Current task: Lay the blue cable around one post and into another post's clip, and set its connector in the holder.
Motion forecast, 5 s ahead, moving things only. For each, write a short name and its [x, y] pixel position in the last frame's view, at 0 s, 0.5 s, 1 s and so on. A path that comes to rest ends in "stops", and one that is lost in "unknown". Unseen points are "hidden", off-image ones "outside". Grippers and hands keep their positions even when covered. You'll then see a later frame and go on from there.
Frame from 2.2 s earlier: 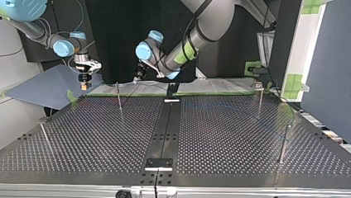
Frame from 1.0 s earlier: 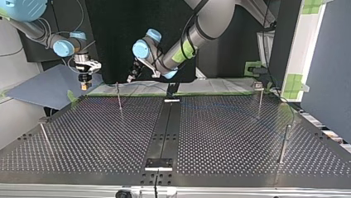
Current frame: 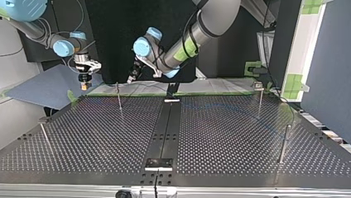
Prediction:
robot's left gripper: [131, 80] [127, 80] [126, 79] [127, 79] [130, 77] [151, 78] [168, 81] [186, 79] [192, 68] [203, 57] [205, 45]
robot's right gripper: [87, 86] [87, 86] [87, 86] [89, 87] [90, 87] [91, 87] [92, 87] [93, 87] stops

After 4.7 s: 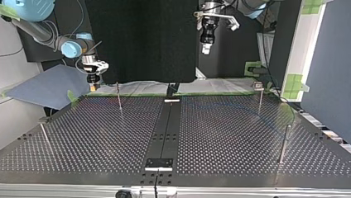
blue cable with connector: [209, 107] [209, 107] [209, 107] [207, 108] [203, 108] [199, 108] [195, 107] [192, 106] [191, 106] [189, 105] [188, 105]
robot's left gripper: [205, 52] [204, 40] [196, 42] stops
robot's right gripper: [95, 88] [96, 88] [96, 88] [90, 90] [88, 98] [86, 106] [83, 112] [78, 114] [74, 114] [68, 115] [64, 110]

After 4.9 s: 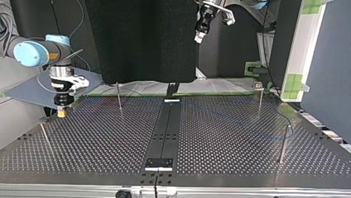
robot's right gripper: [65, 112] [57, 107] [52, 107] [46, 107] [39, 110] [38, 110] [43, 111] [45, 113] [45, 115] stops

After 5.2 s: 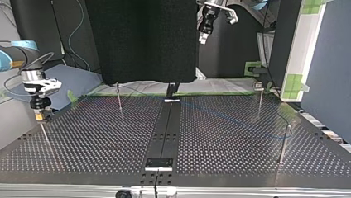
robot's right gripper: [43, 115] [46, 115] [48, 115] [50, 116] [52, 113] [49, 115] [49, 115] [46, 116] stops

